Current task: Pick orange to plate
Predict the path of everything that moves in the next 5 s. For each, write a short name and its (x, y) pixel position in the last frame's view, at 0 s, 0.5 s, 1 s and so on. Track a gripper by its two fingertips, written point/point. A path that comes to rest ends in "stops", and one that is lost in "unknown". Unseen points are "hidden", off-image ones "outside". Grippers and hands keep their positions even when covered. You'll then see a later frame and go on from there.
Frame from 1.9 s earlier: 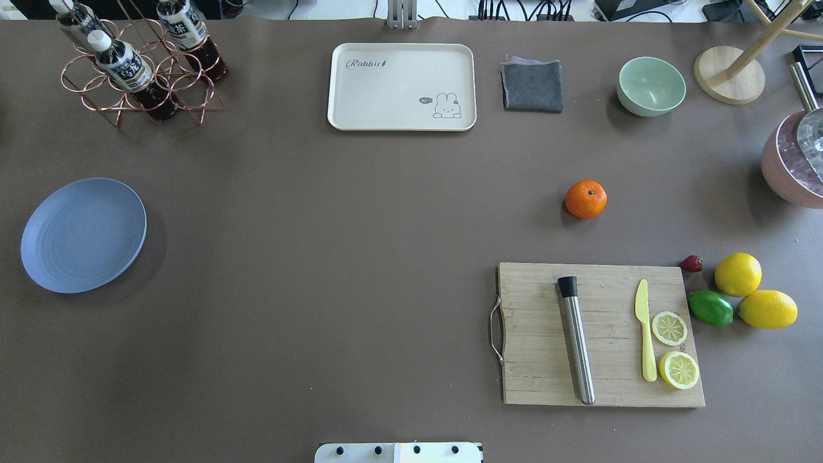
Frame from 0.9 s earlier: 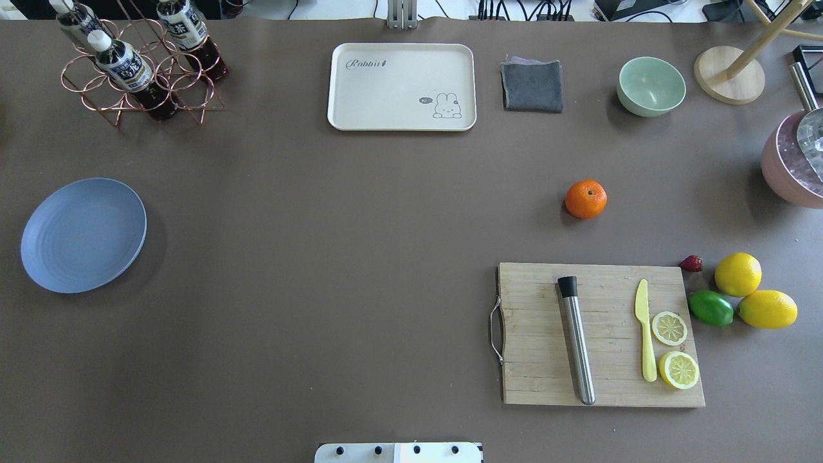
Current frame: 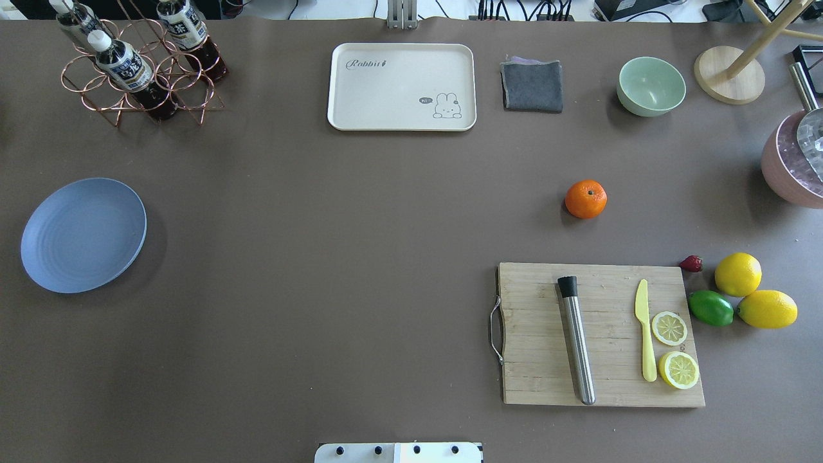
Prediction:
robot's left gripper: outside outside outside outside outside outside outside outside outside outside/(6, 206) (1, 214)/(37, 225)
robot's right gripper: outside outside outside outside outside outside outside outside outside (795, 140)/outside (777, 138)/outside

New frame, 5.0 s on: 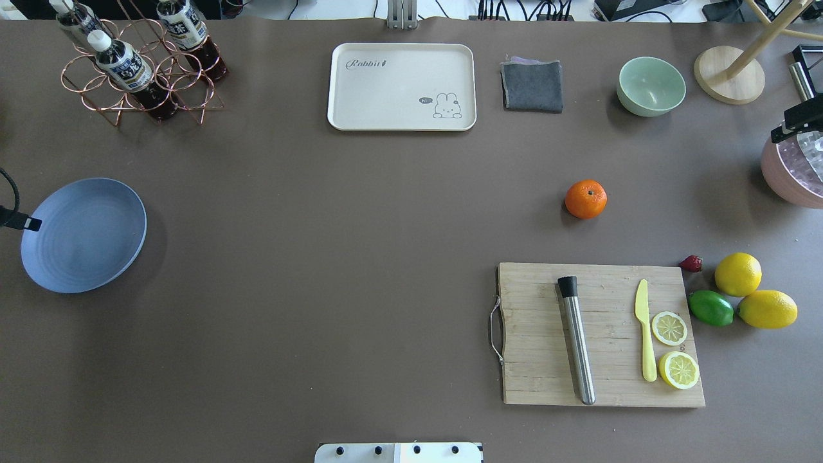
blue plate: (84, 235) (84, 235) (85, 236) (101, 236) (148, 219) (259, 219) (352, 227) (402, 253) (408, 267) stops
robot's left gripper: (2, 215)/(38, 226) (12, 223)/(47, 234) (28, 227)/(46, 233) (53, 226)/(54, 226) (89, 203)/(90, 203) (197, 219)/(199, 218) (305, 233)/(306, 232) (343, 264)/(344, 264) (342, 269)/(355, 267) (322, 257)/(369, 251) (320, 252)/(367, 246)
robot's right gripper: (777, 138)/outside (767, 135)/(817, 143) (762, 134)/(812, 142) (755, 132)/(804, 140) (717, 128)/(766, 134) (668, 132)/(717, 140) (655, 139)/(704, 147) (639, 146)/(687, 154) (620, 154)/(668, 162) (591, 180)/(638, 183) (580, 196)/(627, 197)

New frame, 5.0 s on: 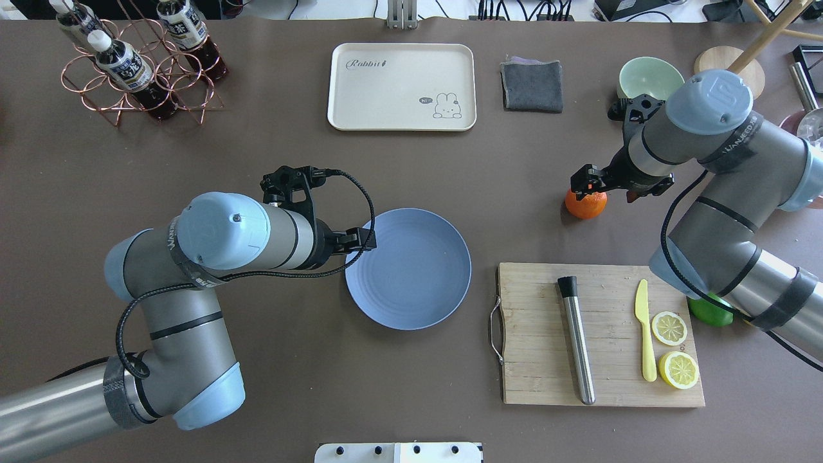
orange: (586, 199) (586, 199) (586, 199) (577, 195) (549, 190) (481, 226) (433, 261) (412, 272) stops
robot's left gripper: (320, 252)/(367, 245) (319, 252)/(366, 245) (319, 253)/(365, 246) (315, 241)/(362, 234) (268, 198)/(318, 202) (200, 177)/(252, 188) (135, 181)/(188, 191) (70, 174)/(124, 187) (53, 174)/(107, 188) (19, 165)/(74, 180) outside
robot's right gripper: (580, 196)/(626, 197) (571, 196)/(617, 198) (566, 198)/(610, 200) (560, 198)/(595, 200) (529, 183)/(568, 185) (459, 215)/(499, 218) (412, 262)/(452, 263) (396, 271)/(435, 273) (385, 266)/(433, 271) (413, 235)/(465, 243) (522, 185)/(577, 190)

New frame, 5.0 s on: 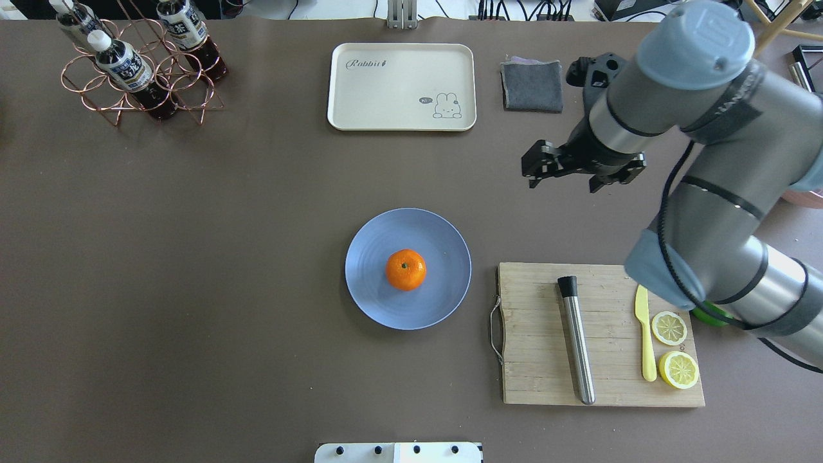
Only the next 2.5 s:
robot's right gripper: (529, 184)/(584, 188) (723, 164)/(777, 158) outside outside outside outside

